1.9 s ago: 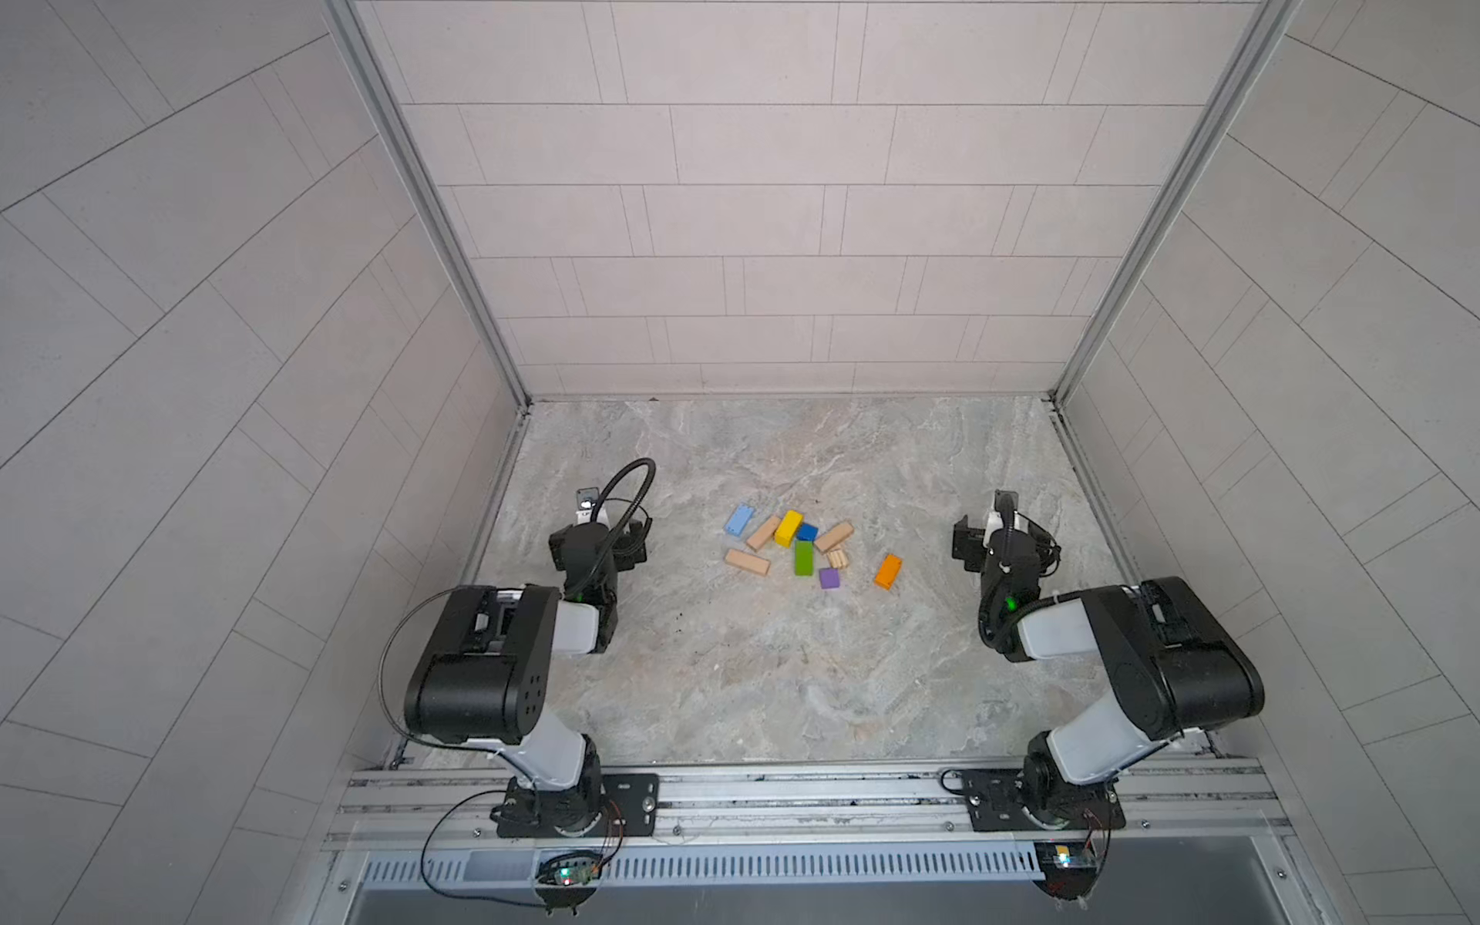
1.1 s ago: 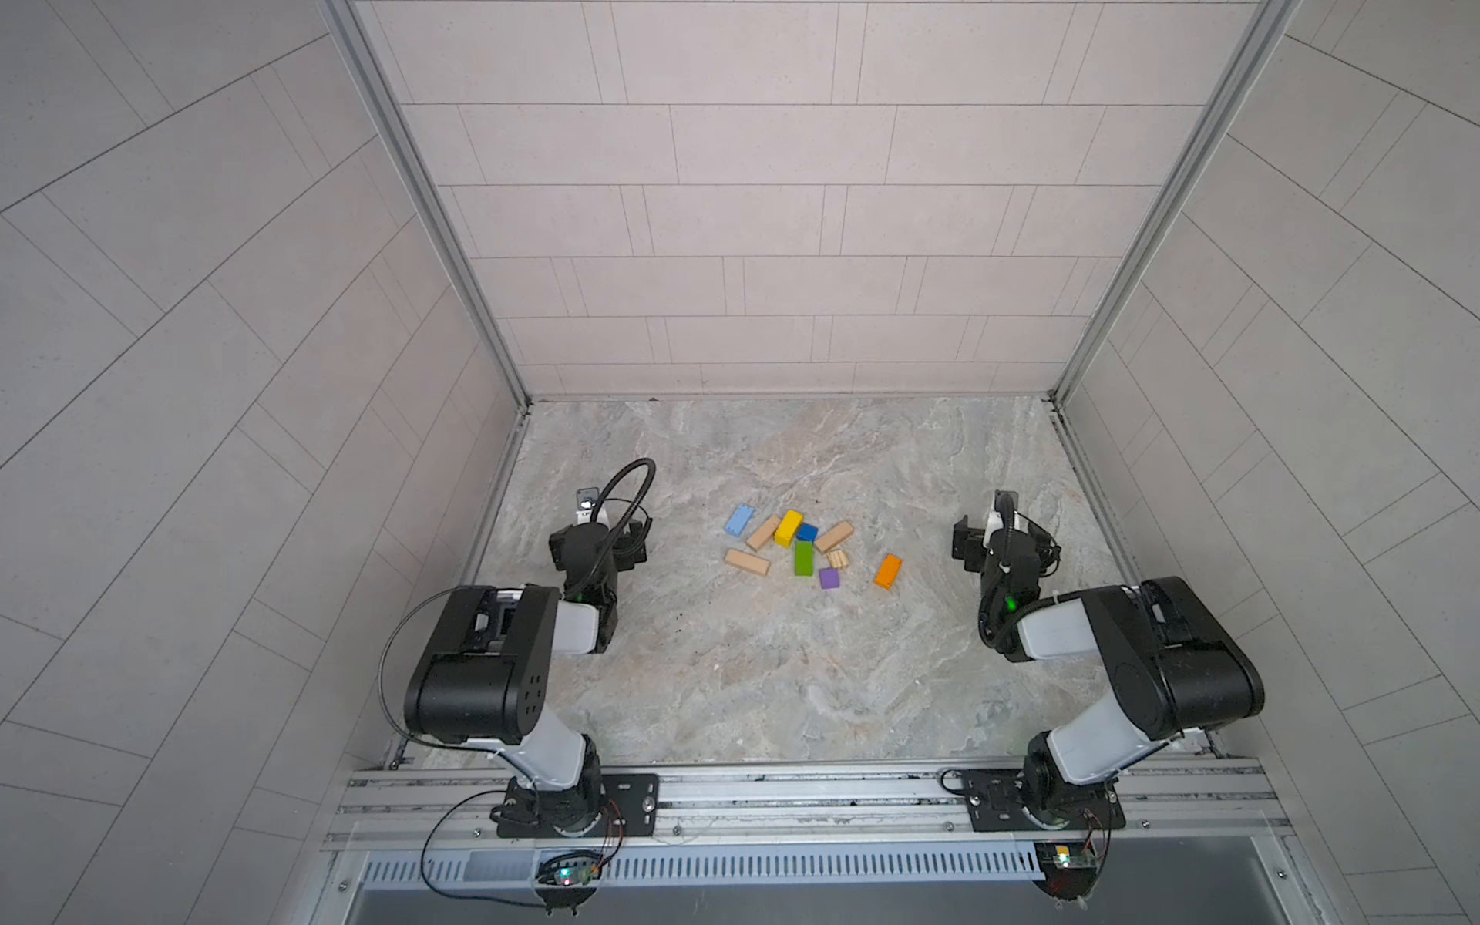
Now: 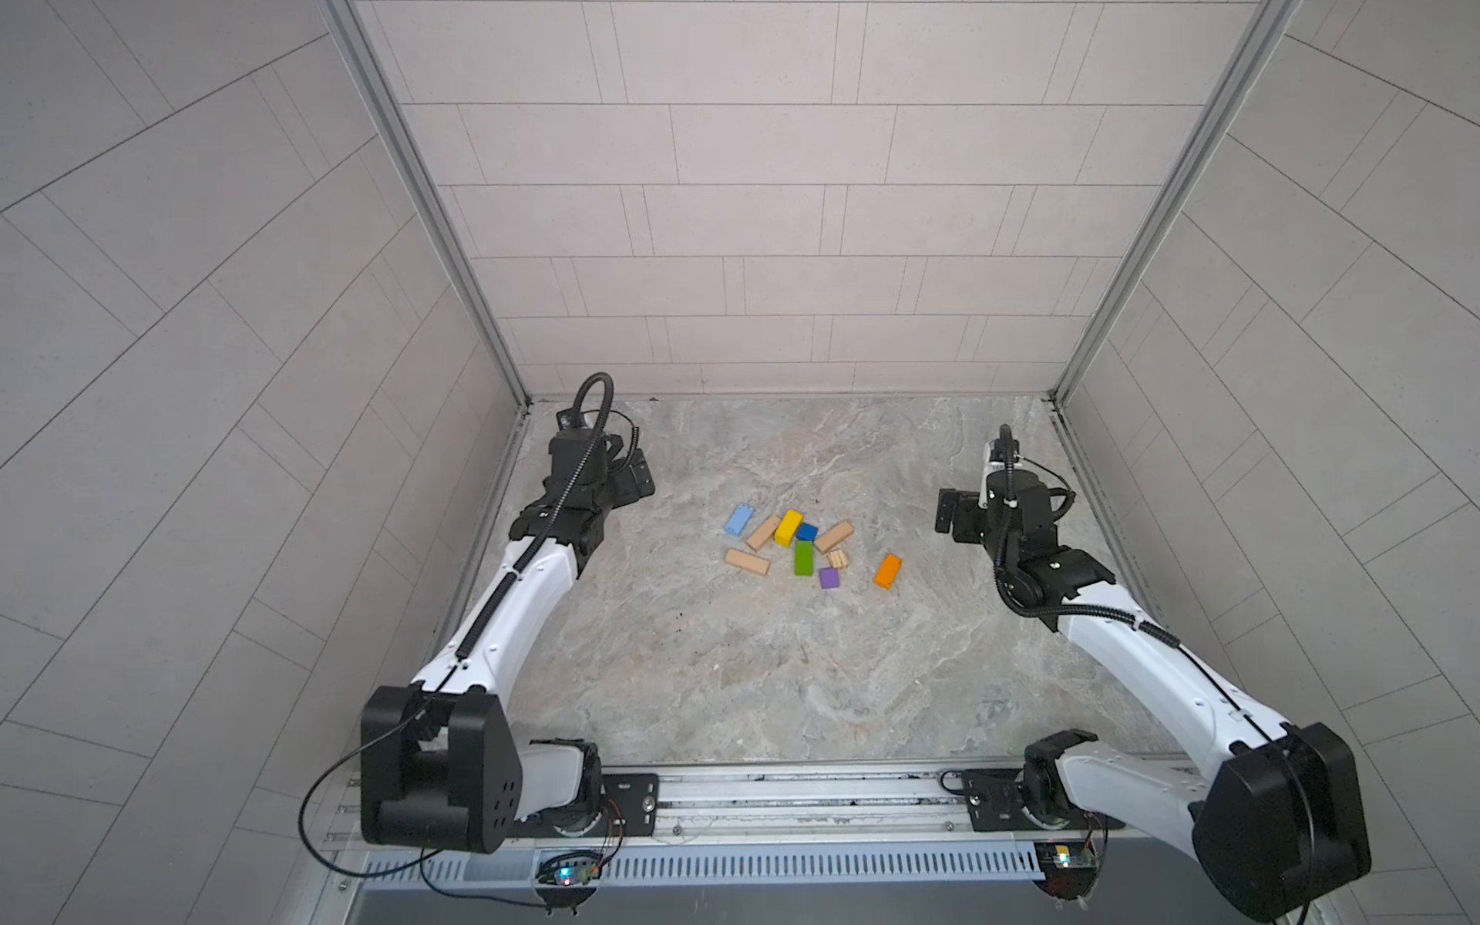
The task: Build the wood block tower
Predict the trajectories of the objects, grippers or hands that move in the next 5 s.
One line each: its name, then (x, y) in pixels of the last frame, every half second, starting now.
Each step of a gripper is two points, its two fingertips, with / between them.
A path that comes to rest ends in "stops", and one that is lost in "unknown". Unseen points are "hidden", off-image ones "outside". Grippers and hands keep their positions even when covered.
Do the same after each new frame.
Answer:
left gripper: (583, 497)/(647, 481) (624, 524)/(681, 511) (646, 541)/(699, 531) (654, 547)/(707, 538) (676, 547)/(732, 545) (699, 546)/(757, 552) (708, 547)/(764, 555) (716, 548)/(770, 558) (721, 553)/(775, 564) stops
right gripper: (937, 516)/(1006, 525) (905, 537)/(968, 541) (877, 554)/(935, 551) (852, 555)/(906, 544) (845, 557)/(900, 546) (851, 566)/(907, 556) (858, 575)/(915, 565) (865, 584)/(923, 573) stops

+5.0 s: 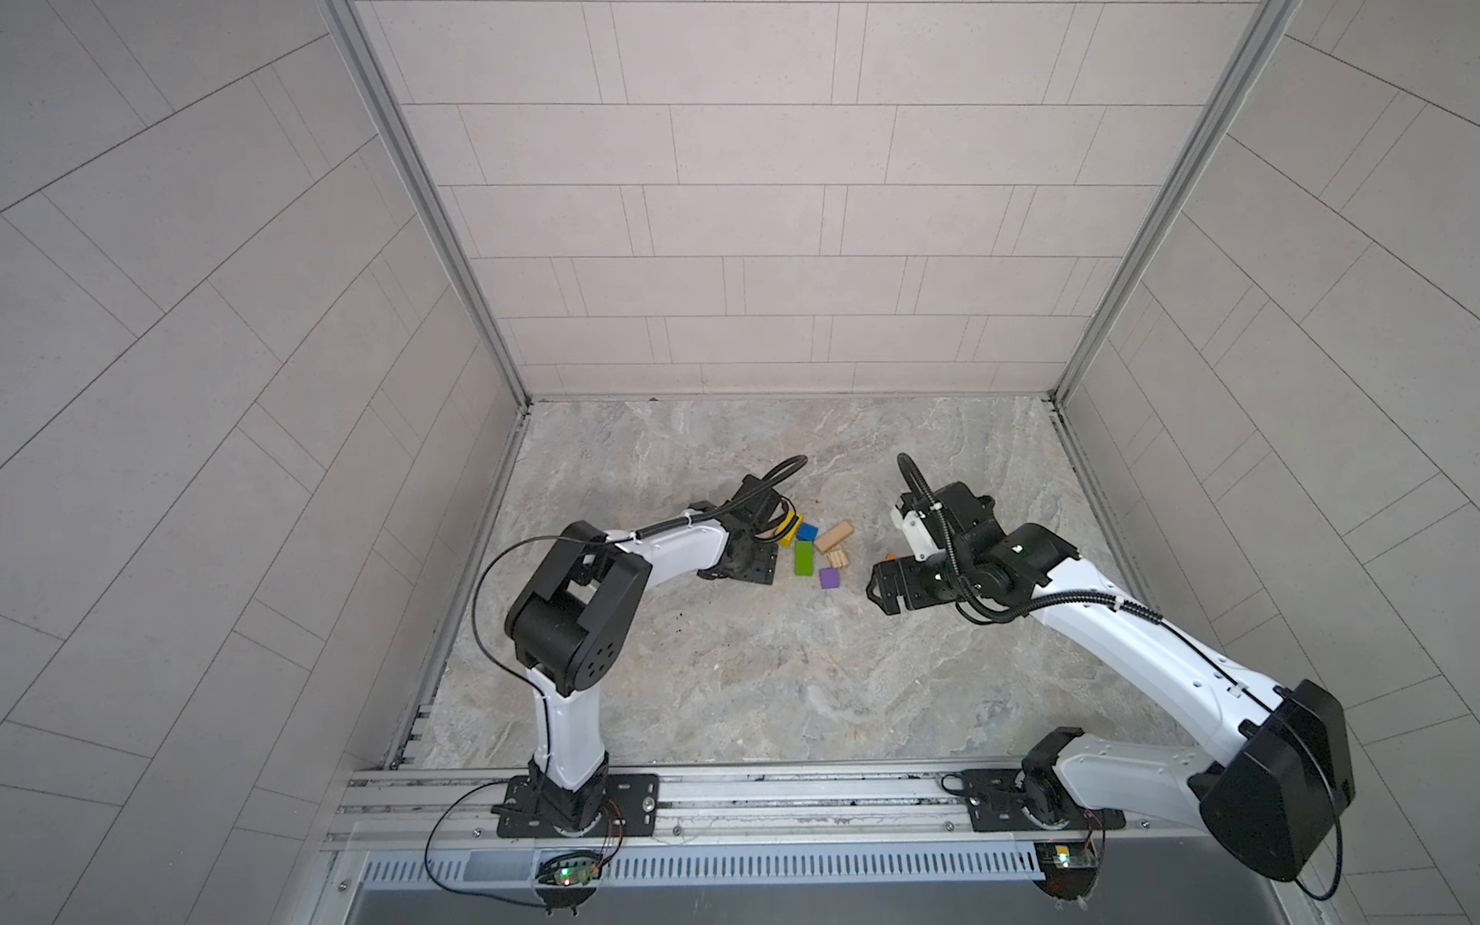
left gripper: (724, 557)/(768, 569) (717, 581)/(763, 585) (715, 586)/(762, 591) (712, 590)/(765, 594) (714, 579)/(776, 581) (729, 552)/(790, 548) (739, 541)/(798, 522) (745, 538)/(796, 508) stops

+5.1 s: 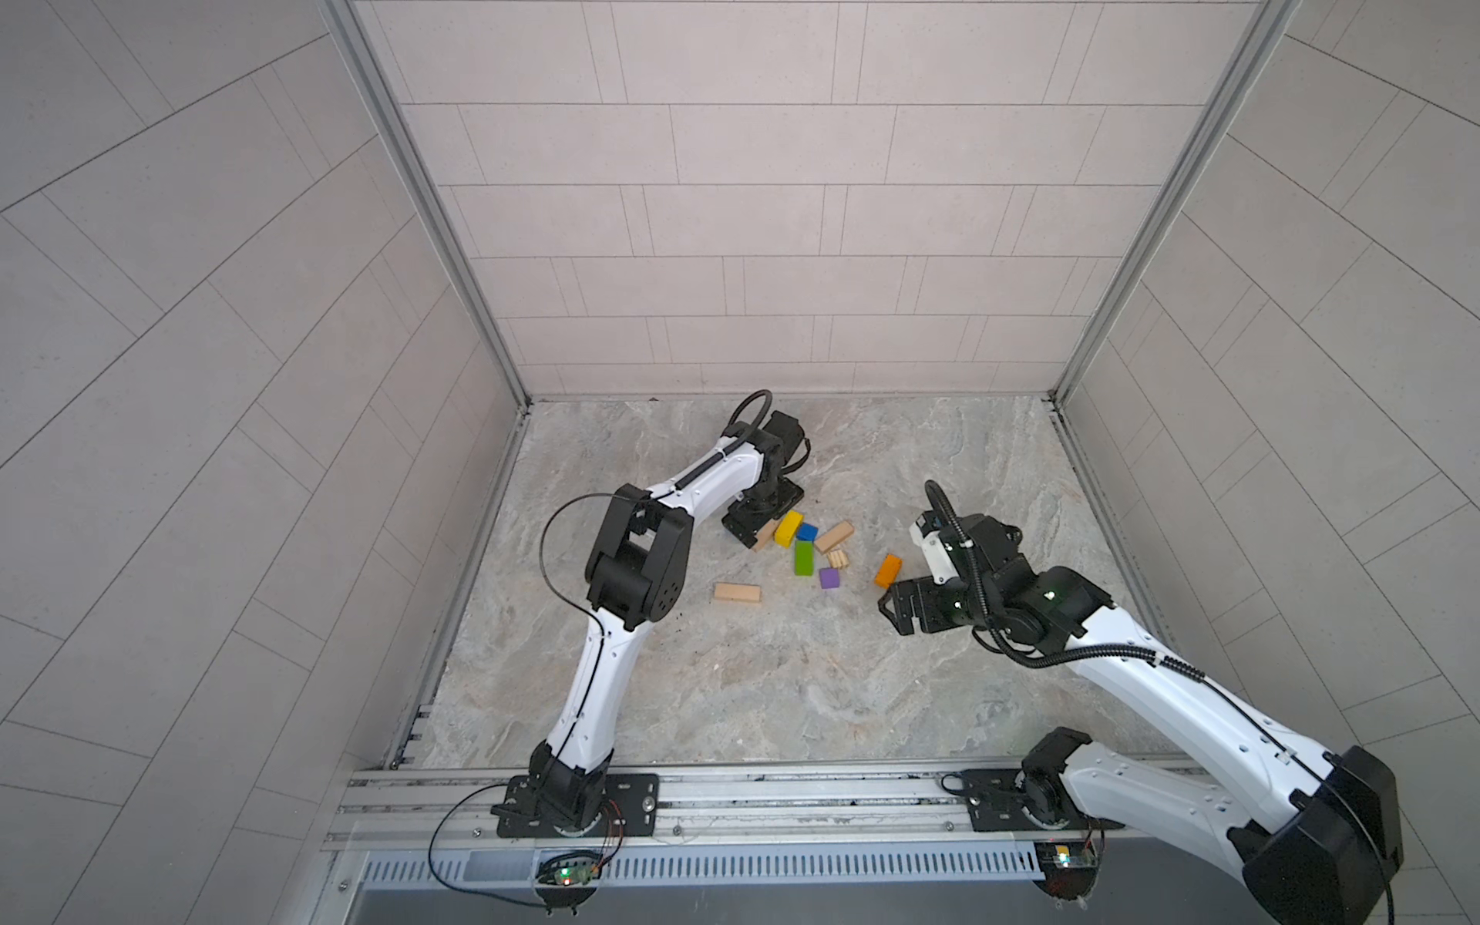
natural wood plank: (763, 532) (763, 532) (763, 532) (763, 532) (763, 532) (763, 532) (763, 532) (765, 530) (741, 543) (719, 557) hidden
left gripper: (747, 543)/(791, 502) (747, 543)/(791, 501) (740, 535)/(786, 491) (738, 539)/(784, 495) (745, 548)/(788, 504) (745, 550)/(786, 509) (749, 548)/(780, 513) (751, 548)/(781, 513) (722, 553)/(762, 532) (696, 569)/(745, 559) (698, 596)/(746, 593)

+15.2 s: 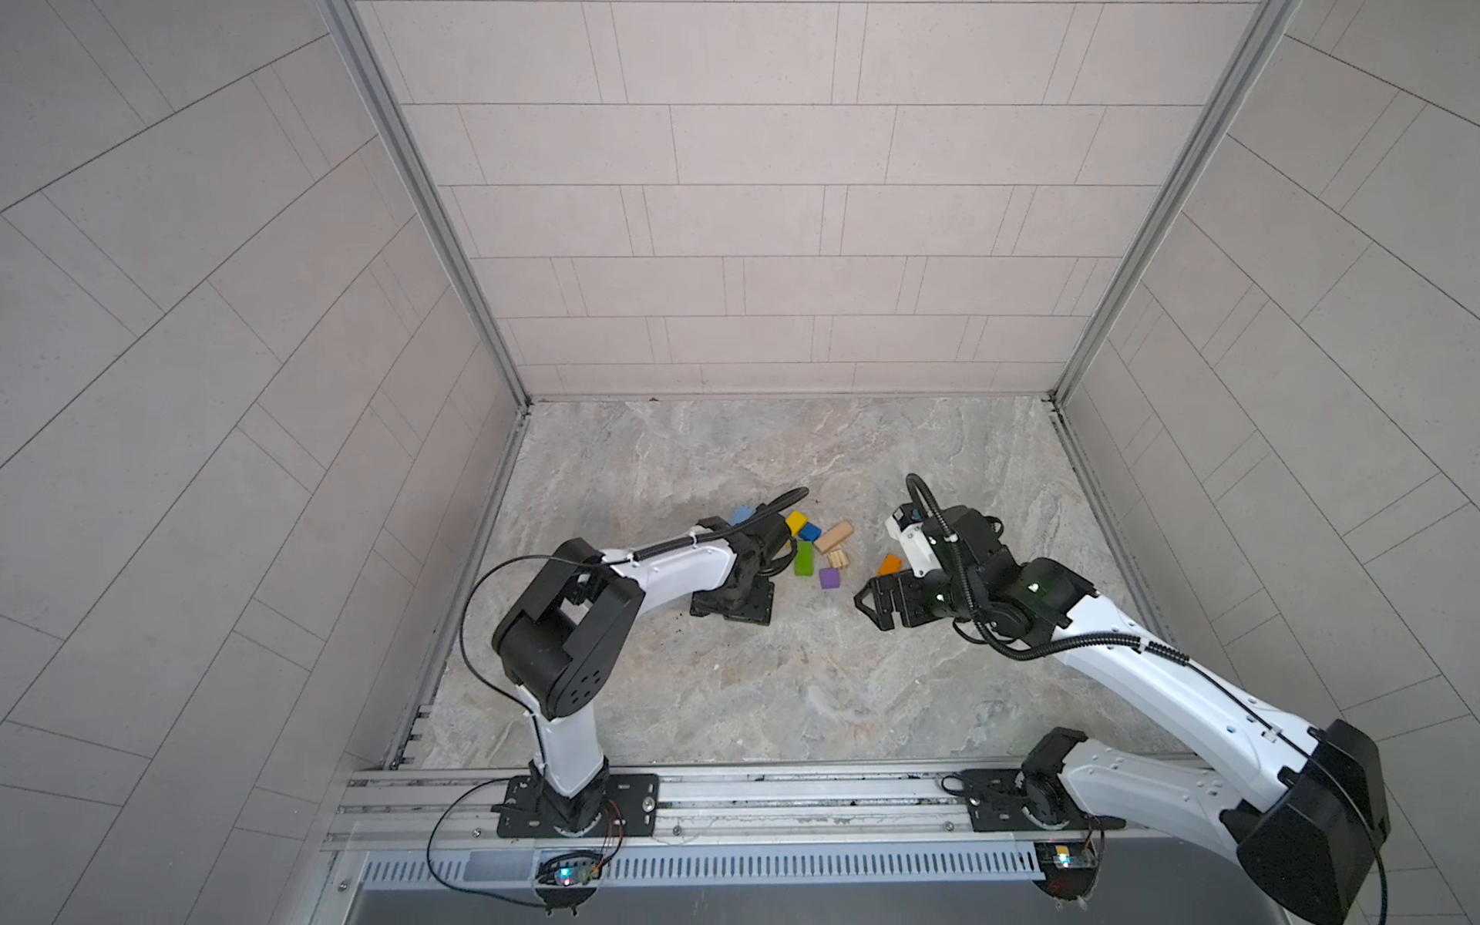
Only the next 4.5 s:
left gripper: (710, 601)/(758, 613) (709, 601)/(760, 613) (701, 601)/(763, 613) (687, 601)/(752, 613) (674, 601)/(742, 613) (664, 602)/(733, 613) stops
right gripper: (858, 606)/(923, 594) (858, 606)/(923, 594) (858, 606)/(923, 594) (841, 584)/(900, 565) (823, 561)/(878, 535) (810, 545)/(860, 512) stops

